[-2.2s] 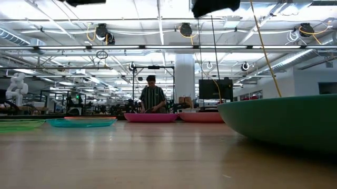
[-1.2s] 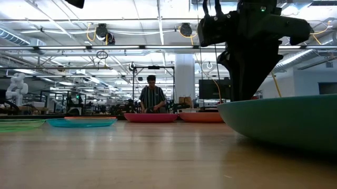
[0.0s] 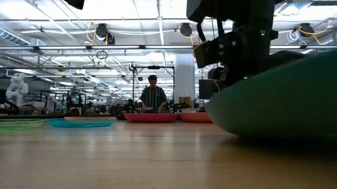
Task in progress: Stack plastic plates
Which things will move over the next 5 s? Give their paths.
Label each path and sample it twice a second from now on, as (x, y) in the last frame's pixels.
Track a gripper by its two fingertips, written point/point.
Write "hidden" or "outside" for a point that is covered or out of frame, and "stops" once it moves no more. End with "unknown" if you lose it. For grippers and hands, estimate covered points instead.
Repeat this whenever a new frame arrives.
green plastic plate: (287, 100) (274, 94) (258, 123) (262, 85) (275, 59) (283, 73) (295, 94) (297, 103) (298, 111) stops
robot's left gripper: outside outside outside outside outside outside outside outside outside (99, 10)/(93, 7) (98, 13)/(92, 10)
robot's right gripper: (244, 129)/(236, 126) (236, 126)/(233, 125) (225, 100)/(225, 100) (229, 48)/(229, 48) (262, 45)/(262, 45) (284, 64)/(284, 64) (295, 80)/(296, 79) (277, 82)/(280, 81) (216, 71)/(220, 74) (200, 93)/(203, 93) (210, 111)/(211, 109)

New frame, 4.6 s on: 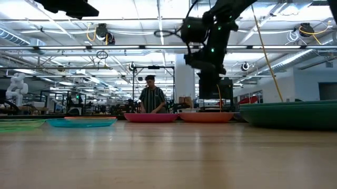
salmon orange plastic plate: (206, 117) (206, 117) (206, 117) (206, 117) (206, 112) (213, 95) (238, 77) (285, 85) (298, 96) (296, 104) (295, 106)
robot's right gripper: (203, 99)/(205, 98) (207, 110)/(208, 108) (202, 111)/(203, 109) (204, 124)/(205, 122) (205, 119)/(205, 119) (202, 90)/(202, 90) (239, 68)/(239, 68) (287, 84)/(287, 84) (298, 98)/(298, 97) (299, 99)/(298, 96) (271, 77)/(273, 76)

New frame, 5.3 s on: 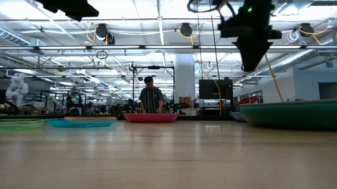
blue plastic plate: (256, 117) (256, 117) (256, 117) (256, 117) (255, 116) (252, 114) (237, 103) (222, 93) (221, 81) (229, 68) (236, 55)
robot's right gripper: (247, 73)/(252, 72) (223, 80)/(227, 80) (228, 95)/(232, 94) (233, 114)/(237, 112) (230, 120)/(234, 118) (231, 119)/(232, 118) (230, 114)/(230, 113) (210, 98)/(210, 98) (195, 75)/(195, 75) (219, 66)/(219, 66) (234, 53)/(234, 53)

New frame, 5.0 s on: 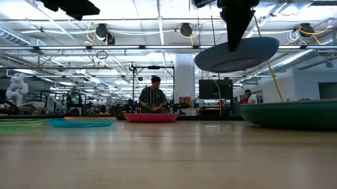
blue plastic plate: (236, 55) (274, 70) (294, 89) (296, 101) stops
robot's left gripper: (99, 11)/(93, 6) (99, 11)/(93, 6) (99, 11)/(93, 6) (99, 10)/(93, 6) (104, 21)/(99, 15) (122, 31)/(119, 27) (116, 38)/(113, 37) (102, 30)/(99, 29) (96, 33)/(93, 31) stops
robot's right gripper: (234, 53)/(234, 53) (262, 61)/(262, 61) (282, 82)/(282, 82) (276, 81)/(278, 81) (242, 60)/(244, 59) (227, 49)/(230, 49) (191, 48)/(194, 50) (170, 64)/(172, 64) (159, 88)/(160, 88) (155, 95)/(157, 93) (153, 113)/(157, 110)

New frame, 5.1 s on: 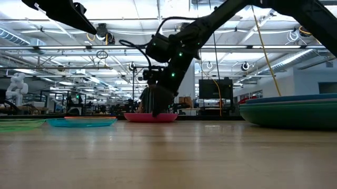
pink plastic plate: (151, 118) (151, 118) (161, 115) (182, 91) (223, 80) (271, 85) (282, 91) (284, 97) stops
robot's left gripper: (97, 33)/(93, 31) (97, 32)/(93, 30) (97, 32)/(94, 30) (97, 32)/(94, 29) (96, 38)/(92, 34) (103, 46)/(98, 43) (104, 46)/(99, 42) (108, 49)/(106, 46) (116, 62)/(118, 60) (108, 74)/(111, 73) (106, 78)/(111, 76)
robot's right gripper: (154, 116)/(157, 113) (157, 121)/(160, 119) (157, 119)/(157, 119) (173, 89)/(173, 89) (222, 57)/(222, 57) (272, 74)/(272, 74) (278, 90)/(278, 90) (251, 82)/(251, 82) (203, 43)/(204, 44) (191, 14)/(190, 16) outside/(186, 3)

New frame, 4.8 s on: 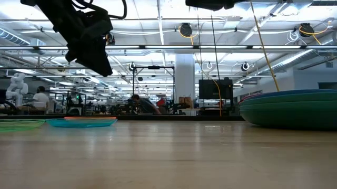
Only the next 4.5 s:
robot's left gripper: (108, 75)/(112, 73) (95, 86)/(101, 85) (69, 95)/(75, 95) (66, 98)/(71, 99) (56, 113)/(60, 114) (69, 99)/(73, 98) (68, 104)/(72, 103) (64, 107)/(70, 106) (62, 107)/(71, 106) (59, 113)/(69, 114)
robot's right gripper: outside/(186, 1) (189, 6)/(187, 8) (190, 12)/(188, 14) (191, 15)/(189, 17) (191, 15)/(189, 17) (191, 17)/(189, 19) stops

